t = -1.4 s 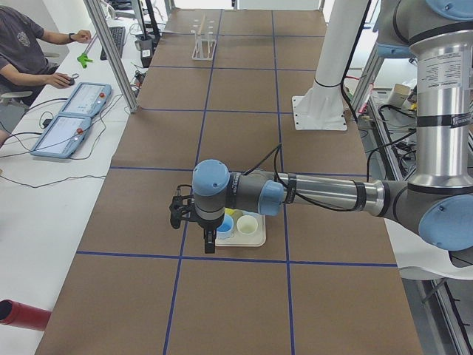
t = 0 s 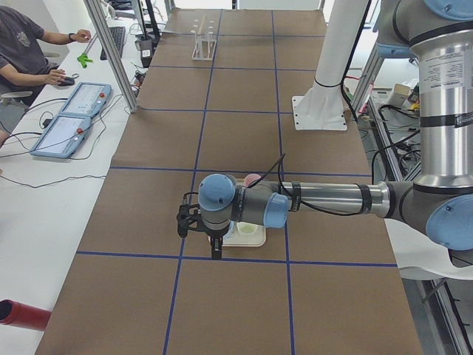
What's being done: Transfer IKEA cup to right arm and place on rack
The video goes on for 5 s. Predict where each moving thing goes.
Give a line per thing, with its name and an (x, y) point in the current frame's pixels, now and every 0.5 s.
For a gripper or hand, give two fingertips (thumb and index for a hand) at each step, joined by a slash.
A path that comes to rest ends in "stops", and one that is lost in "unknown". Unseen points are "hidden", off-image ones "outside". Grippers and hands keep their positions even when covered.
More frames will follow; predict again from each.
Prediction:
light blue cup: (225, 227) (225, 227) (225, 227) (225, 227) (225, 227) (225, 227) (225, 227) (219, 224) (212, 220) (197, 199) (177, 169)
human hand on the left: (62, 75)/(66, 76) (59, 76)/(63, 78) (56, 77)/(59, 80) stops
human hand on the right: (87, 41)/(90, 38) (78, 48)/(82, 45) (69, 54)/(73, 53) (62, 59)/(67, 59) stops
robot's left gripper: (216, 252)/(217, 226) (219, 244)/(221, 220) (214, 249)/(217, 225) (213, 244)/(216, 222) (217, 244)/(220, 222) (219, 242)/(222, 225) (221, 237)/(222, 231) (221, 232)/(221, 231) (213, 227)/(214, 226) (193, 213)/(193, 212) (174, 182)/(174, 182)
robot's right gripper: (234, 11)/(234, 5) (235, 15)/(234, 10) (235, 16)/(233, 11) (235, 17)/(233, 11) (235, 17)/(233, 12) (235, 18)/(233, 13) (235, 19)/(233, 13) (235, 19)/(233, 13) (235, 19)/(233, 14) (235, 20)/(232, 16) (230, 22)/(226, 18)

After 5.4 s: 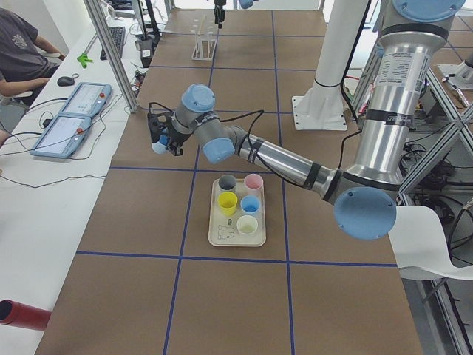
light blue cup: (160, 143) (170, 101) (184, 78) (199, 57) (212, 41) (221, 34) (231, 27) (233, 25) stops
robot's left gripper: (168, 148)/(168, 148) (176, 109)/(176, 108) (196, 75)/(196, 74) (213, 57)/(213, 57) (222, 47)/(222, 47) (235, 37)/(234, 37) (240, 34)/(239, 33) (241, 30)/(240, 30) stops
robot's right gripper: (221, 30)/(217, 25) (214, 32)/(212, 30) (219, 37)/(217, 39) (225, 35)/(220, 43) (228, 27)/(224, 41) (230, 22)/(228, 39) (232, 20)/(232, 40) (233, 15)/(234, 36) stops

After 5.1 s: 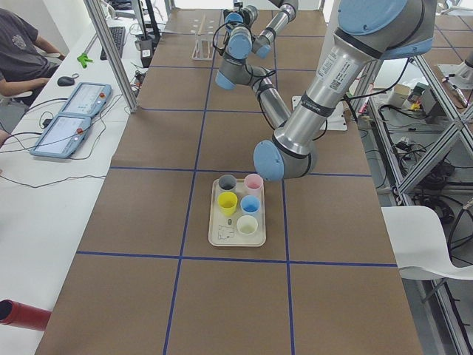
light blue cup: (234, 21) (234, 22) (234, 22) (229, 27) (220, 37) (211, 30) (205, 20) (208, 11) (211, 8) (213, 11) (216, 13)
human hand on the left: (54, 78)/(57, 81) (54, 78)/(57, 81) (54, 78)/(57, 81) (54, 77)/(58, 80) (55, 75)/(59, 78) outside outside outside outside outside (24, 33)/(28, 37)
robot's left gripper: (241, 29)/(241, 28) (242, 29)/(241, 29) (247, 32)/(236, 23) (238, 40)/(222, 25) (221, 69)/(209, 50) (207, 90)/(197, 70) (200, 105)/(191, 84) (200, 109)/(191, 88) (201, 113)/(191, 93) stops
robot's right gripper: (235, 14)/(237, 34) (235, 17)/(236, 32) (235, 17)/(237, 33) (235, 19)/(234, 34) (224, 34)/(222, 44) (213, 33)/(210, 38) (208, 15)/(206, 19) (211, 6)/(210, 7) (213, 6)/(212, 5) (214, 7)/(214, 5) (218, 13)/(218, 11)

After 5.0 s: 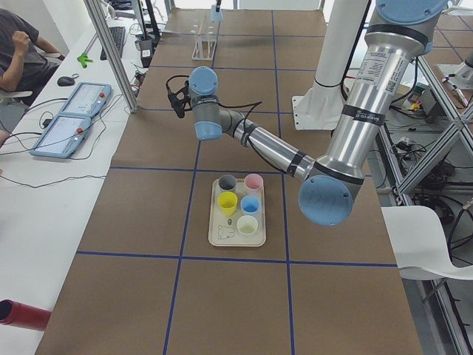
light blue cup: (216, 13) (214, 13) (214, 16) (214, 19) (212, 22) (211, 24) (211, 26) stops
human hand on the left: (24, 33)/(28, 37) (52, 72)/(55, 75) (54, 77)/(57, 80) stops
robot's left gripper: (202, 115)/(192, 94) (202, 114)/(192, 94) (202, 116)/(191, 96) (202, 117)/(191, 97) (202, 117)/(191, 97) (202, 117)/(191, 97) (202, 116)/(192, 96) (202, 117)/(192, 97) (206, 155)/(200, 134) (216, 206)/(214, 183) (240, 247)/(239, 224)
robot's right gripper: (218, 13)/(218, 11) (216, 13)/(216, 10) (216, 15)/(215, 12) (216, 19)/(215, 15) (214, 21)/(213, 17) (212, 25)/(211, 20) (212, 25)/(210, 20) (215, 21)/(212, 14) (217, 14)/(214, 8) stops

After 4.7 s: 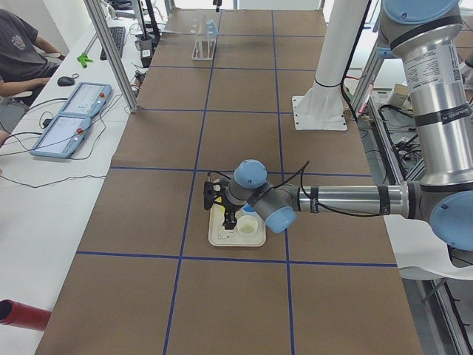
pale green cup: (248, 226) (248, 226) (248, 226) (248, 226) (248, 226) (248, 224) (246, 223) (232, 210) (224, 203) hidden hidden
robot's left gripper: (225, 225)/(225, 202) (247, 256)/(246, 233) (244, 253)/(243, 230) (244, 246)/(244, 225) (246, 243)/(246, 231) (249, 232)/(249, 231) (247, 231)/(247, 230) (236, 224)/(236, 223) (214, 189)/(214, 189) (199, 134)/(199, 134) (214, 85)/(214, 84)
robot's right gripper: (218, 14)/(215, 7) (219, 15)/(215, 9) (219, 15)/(215, 9) (219, 15)/(215, 9) (219, 16)/(216, 10) (219, 16)/(216, 10) (220, 18)/(216, 13) (218, 23)/(215, 17) (214, 32)/(212, 27) (211, 44)/(210, 42) (215, 43)/(217, 48)

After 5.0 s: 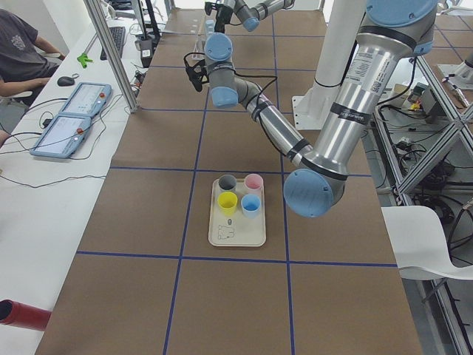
pale green cup: hidden hidden hidden (225, 34) (229, 30) (233, 25) stops
robot's left gripper: (214, 84)/(214, 84) (225, 60)/(224, 60) (225, 46)/(225, 45) (234, 39)/(233, 38) (237, 33)/(236, 32) (239, 32)/(238, 31) (240, 31)/(239, 30) (241, 31)/(240, 30) (241, 31)/(240, 30) (241, 31)/(240, 30) (244, 34)/(237, 26)
robot's right gripper: (215, 43)/(217, 48) (220, 32)/(222, 44) (227, 21)/(229, 38) (232, 13)/(236, 34) (233, 13)/(236, 34) (233, 12)/(236, 33) stops

